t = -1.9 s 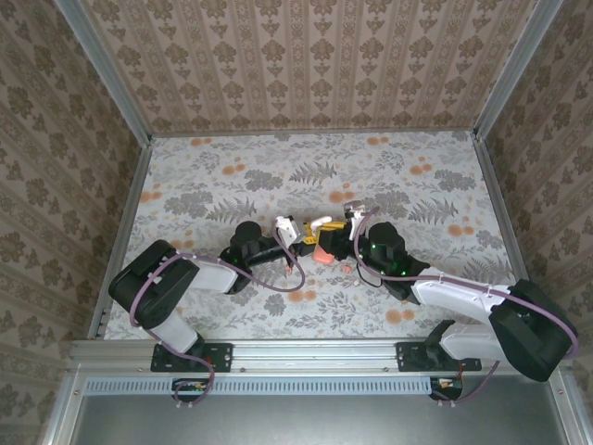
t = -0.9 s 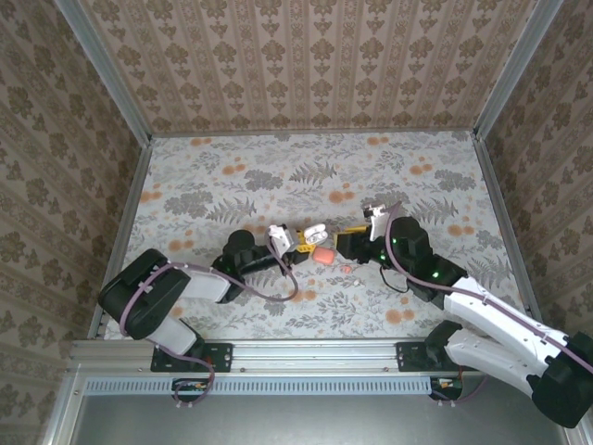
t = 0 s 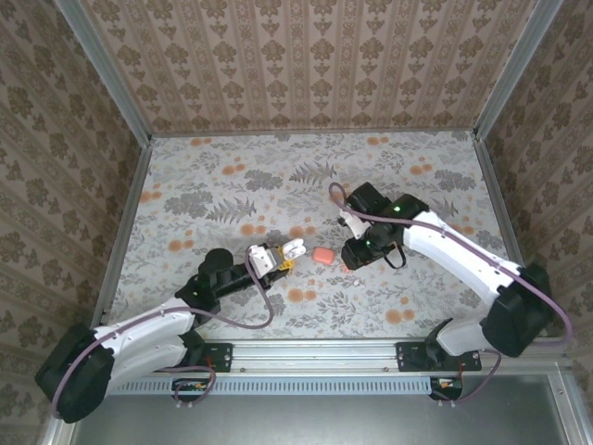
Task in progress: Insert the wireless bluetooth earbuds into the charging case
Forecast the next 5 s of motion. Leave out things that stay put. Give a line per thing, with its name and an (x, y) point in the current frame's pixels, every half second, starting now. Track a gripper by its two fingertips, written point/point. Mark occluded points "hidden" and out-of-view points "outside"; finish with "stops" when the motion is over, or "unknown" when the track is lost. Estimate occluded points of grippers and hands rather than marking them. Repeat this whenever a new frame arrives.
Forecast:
robot's right gripper: (350, 263)/(362, 256) (353, 289)/(364, 279) (356, 287)/(365, 277) (360, 269)/(371, 262) (370, 268)/(385, 270) (358, 273)/(372, 277) (358, 275)/(370, 279) (356, 270)/(366, 273) (358, 272)/(366, 274) (352, 261)/(360, 263) (337, 237)/(343, 237)

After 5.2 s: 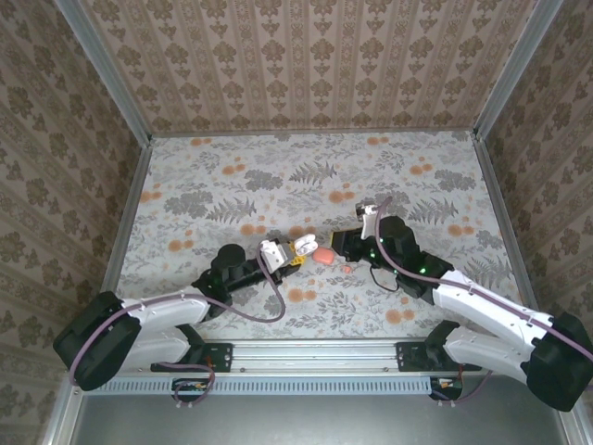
white earbud: hidden (317, 241) (316, 241) (315, 241) (313, 242) (310, 243) (311, 245) (316, 246) (318, 247) (318, 247) (312, 272)
robot's right gripper: (331, 235)/(336, 234) (318, 239)/(324, 237) (319, 238)/(324, 236) (318, 238)/(323, 236) (316, 242)/(322, 239) (310, 244)/(321, 239) (311, 240)/(327, 233) (332, 232)/(347, 225) (333, 251)/(345, 247) (326, 249)/(336, 246) (321, 250)/(331, 247)

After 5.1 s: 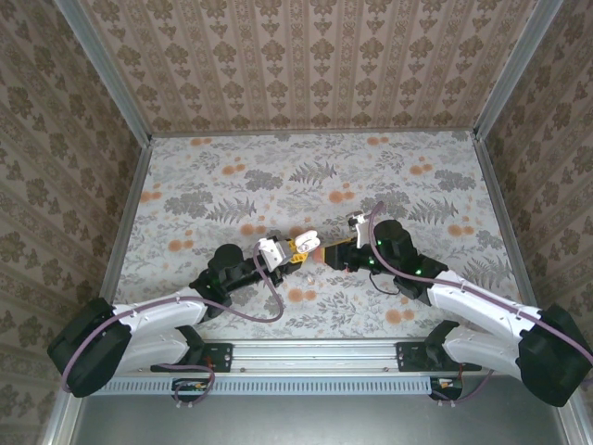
white charging case: (307, 241) (295, 231) (258, 218) (245, 220) (231, 223) (222, 224) stops
white earbud: (310, 278) hidden (290, 237) (290, 237) (290, 237) (291, 240) (288, 248) (286, 252) stops
robot's left gripper: (303, 247)/(306, 252) (291, 237)/(295, 241) (257, 226)/(262, 228) (227, 231)/(232, 233) stops
robot's right gripper: (321, 251)/(330, 247) (323, 257)/(334, 254) (308, 251)/(321, 249) (280, 238)/(292, 234) (281, 232)/(292, 229) (281, 237)/(291, 235) (282, 248)/(292, 246) (282, 240)/(294, 236) (281, 241)/(294, 238) (280, 249)/(293, 246) (283, 250)/(292, 248)

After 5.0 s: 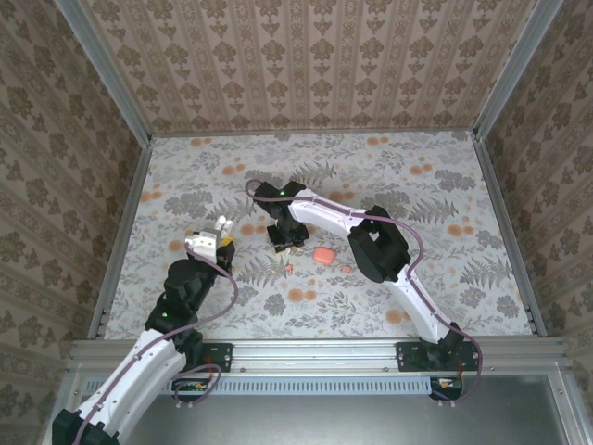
white charging case: (223, 225) (226, 227) (243, 230) (271, 234) (286, 237) (288, 237) (288, 236) (287, 236) (286, 236) (286, 238) (286, 241)
white earbud: (286, 252) hidden hidden hidden (298, 234) (296, 234) (293, 235) hidden hidden hidden (359, 266)
robot's left gripper: (224, 234)/(229, 236) (224, 235)/(229, 236) (239, 241)/(243, 243) (268, 241)/(272, 244) (284, 244)/(286, 248) (286, 244)/(288, 248) (286, 243)/(289, 247) (286, 242)/(288, 247) (283, 242)/(286, 245) (284, 245)/(287, 249) (283, 247)/(286, 251)
robot's right gripper: (283, 250)/(292, 248) (286, 249)/(292, 248) (295, 239)/(301, 237) (302, 234)/(308, 230) (301, 228)/(306, 223) (298, 229)/(303, 223) (296, 233)/(300, 227) (292, 235)/(296, 229) (306, 236)/(310, 230) (334, 242)/(339, 237) (357, 249)/(362, 245)

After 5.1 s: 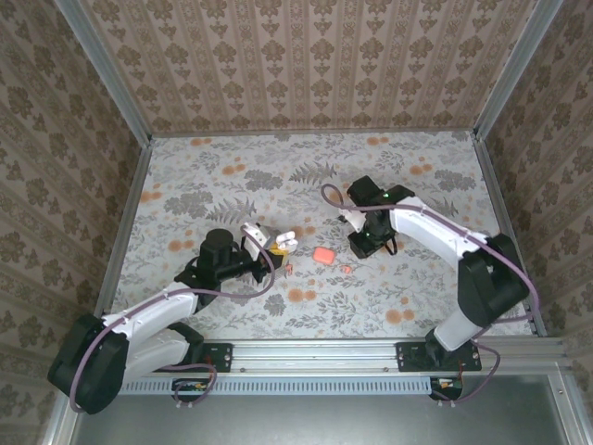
robot's right gripper: (360, 252)/(365, 249) (363, 261)/(368, 258) (365, 267)/(371, 263) (363, 249)/(373, 245) (371, 271)/(385, 275) (362, 265)/(375, 269) (356, 260)/(368, 264) (347, 251)/(358, 255) (353, 254)/(366, 257) (353, 262)/(366, 265) (346, 254)/(358, 256)

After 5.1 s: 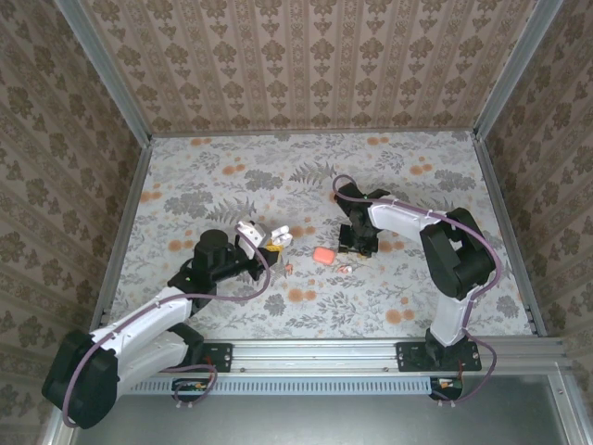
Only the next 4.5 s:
white charging case: (282, 235) (282, 235) (282, 235) (282, 235) (282, 235) (281, 235) (281, 235) (281, 235) (282, 235) (292, 244)
white earbud: (348, 269) (348, 269) (350, 271) (353, 279) (354, 282) (354, 280) (353, 276) (352, 274) (350, 271) hidden
robot's left gripper: (278, 243)/(281, 247) (278, 243)/(281, 247) (278, 243)/(281, 247) (278, 243)/(281, 247) (278, 242)/(281, 246) (277, 241)/(281, 245) (277, 242)/(280, 246) (277, 243)/(280, 247) (277, 243)/(281, 247) (288, 249)/(291, 253)
robot's right gripper: (346, 253)/(358, 255) (346, 262)/(359, 264) (349, 267)/(360, 268) (359, 274)/(371, 276) (346, 286)/(358, 289) (345, 279)/(357, 282) (350, 271)/(360, 273) (351, 270)/(358, 272) (353, 266)/(359, 267) (340, 237)/(346, 236)

